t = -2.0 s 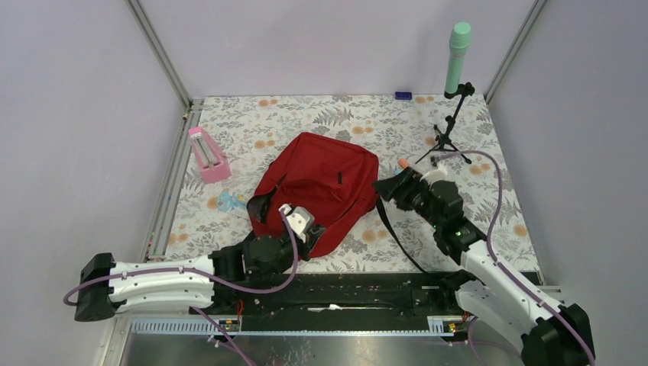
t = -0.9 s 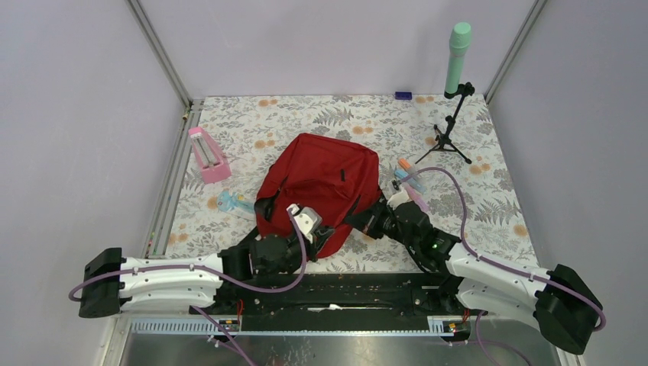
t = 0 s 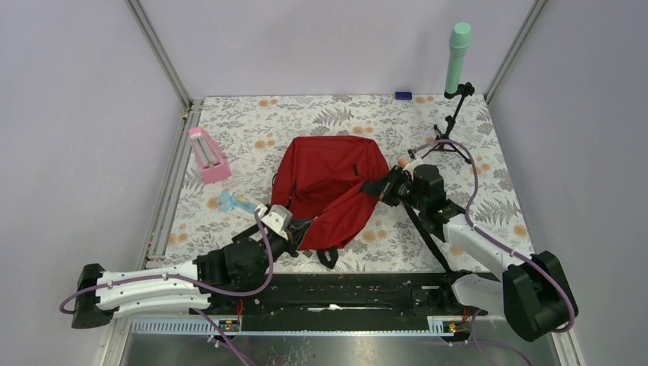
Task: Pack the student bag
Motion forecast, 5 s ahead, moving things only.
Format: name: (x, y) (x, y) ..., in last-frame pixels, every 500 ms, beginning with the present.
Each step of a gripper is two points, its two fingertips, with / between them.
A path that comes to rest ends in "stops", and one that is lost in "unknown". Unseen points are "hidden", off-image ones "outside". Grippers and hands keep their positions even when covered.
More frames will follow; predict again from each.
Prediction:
red backpack: (330, 192) (342, 180) stops
robot's left gripper: (311, 220)/(311, 220) (305, 218)/(305, 218) (333, 204)/(352, 218) (364, 231)/(371, 239) (374, 247)/(379, 253) (363, 250)/(372, 261) (352, 218)/(366, 232) (362, 224)/(370, 232) (372, 229)/(374, 231) (372, 227)/(374, 229) (367, 228)/(367, 228)
robot's right gripper: (365, 187)/(365, 187) (384, 160)/(384, 160) (384, 166)/(400, 171) (386, 201)/(402, 208) (374, 220)/(389, 227) (376, 224)/(376, 224) (374, 219)/(374, 219) stops

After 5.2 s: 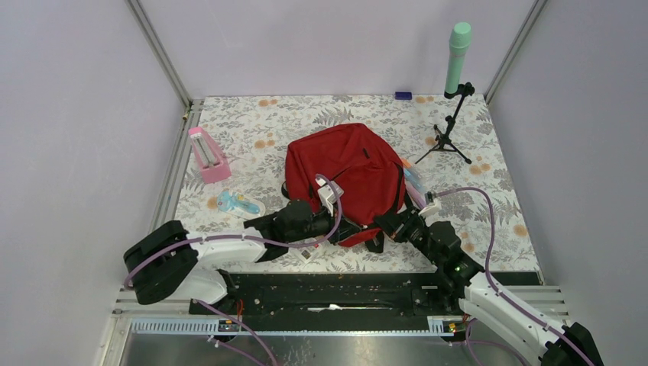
robot's left gripper: (361, 228)/(361, 228) (339, 222)/(339, 223) (321, 216)/(321, 216) (313, 208)/(313, 208) (315, 209)/(315, 209) (316, 209)/(316, 209) (312, 205)/(313, 205) (306, 198)/(306, 198) (303, 193)/(303, 193) (296, 196)/(296, 196) (286, 190)/(288, 190)
robot's right gripper: (375, 217)/(375, 217) (376, 213)/(376, 213) (380, 213)/(380, 213) (380, 211)/(386, 211) (366, 210)/(383, 198) (339, 227)/(352, 209) (342, 213)/(342, 213) (346, 214)/(346, 214) (346, 217)/(346, 217) (336, 225)/(336, 225) (330, 234)/(339, 224)

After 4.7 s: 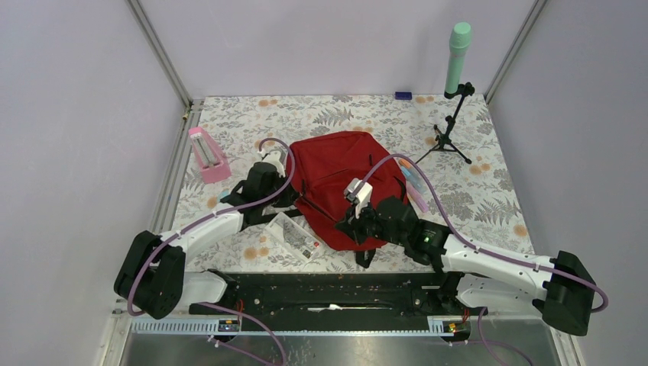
red backpack: (349, 190) (342, 191) (337, 192) stops
robot's left gripper: (295, 194)/(295, 194) (270, 186)/(286, 184) (294, 182)/(314, 185) (350, 204)/(365, 216) (361, 230)/(361, 230) (361, 233)/(361, 233) (353, 223)/(362, 231) (297, 183)/(319, 190) (290, 177)/(311, 182) (302, 173)/(317, 177) (312, 169)/(317, 170)
robot's right gripper: (334, 226)/(334, 226) (336, 224)/(355, 207) (368, 182)/(386, 180) (356, 161)/(371, 159) (356, 165)/(356, 165) (316, 165)/(316, 165) (305, 169)/(305, 169) (310, 161)/(310, 161) (309, 166)/(309, 166) stops

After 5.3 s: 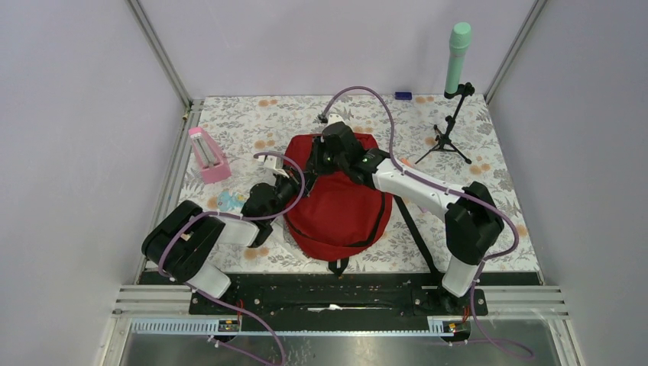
robot's left gripper: (318, 169)/(318, 169) (316, 170)/(316, 170) (317, 169)/(317, 169) (299, 165)/(300, 165) (285, 168)/(293, 167) (303, 178)/(320, 180) (307, 194)/(323, 189) (302, 205)/(317, 195) (310, 206)/(311, 205) (305, 206)/(307, 204) (297, 204)/(308, 199)
robot's right gripper: (305, 166)/(309, 166) (333, 164)/(353, 157) (334, 182)/(347, 164) (347, 180)/(347, 180) (349, 185)/(349, 185) (344, 200)/(344, 199) (343, 207)/(343, 207) (341, 209)/(342, 208) (339, 216)/(346, 208) (331, 195)/(345, 179) (337, 192)/(345, 180)

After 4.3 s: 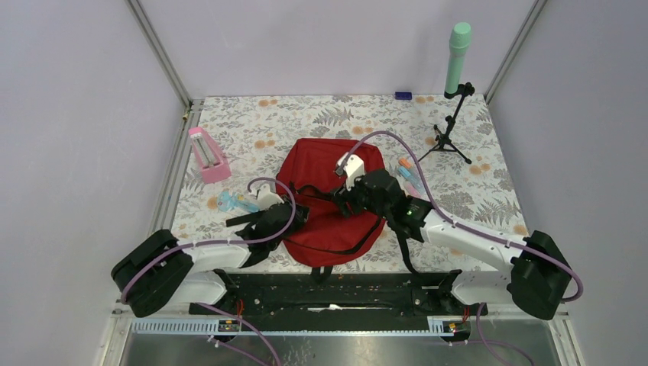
robot's left gripper: (305, 209)/(307, 207) (301, 203)/(309, 199) (287, 193)/(309, 188) (300, 163)/(326, 174) (313, 162)/(334, 175) (330, 162)/(331, 162) (331, 168)/(331, 168) (326, 174)/(327, 175) stops
robot's right gripper: (332, 199)/(346, 184) (334, 201)/(346, 184) (343, 172)/(343, 172) (344, 162)/(344, 162) (344, 164)/(344, 164) (359, 167)/(376, 160) (414, 195)/(435, 200) (414, 203)/(436, 210) (408, 195)/(429, 200) (404, 204)/(422, 208) (408, 208)/(416, 208)

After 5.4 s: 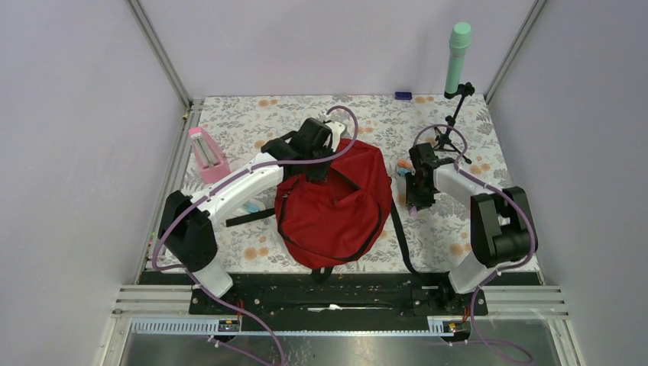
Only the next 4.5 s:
pink highlighter: (413, 198) (381, 202) (349, 206) (335, 194) (338, 186) (341, 181) stops
robot's right gripper: (410, 208)/(416, 208) (386, 217)/(392, 218) (346, 222)/(351, 224) (328, 196)/(331, 201) (337, 180)/(337, 187) (344, 166)/(345, 173) (345, 162)/(348, 174) (357, 161)/(364, 171) (397, 178)/(417, 188) (418, 175)/(438, 188)

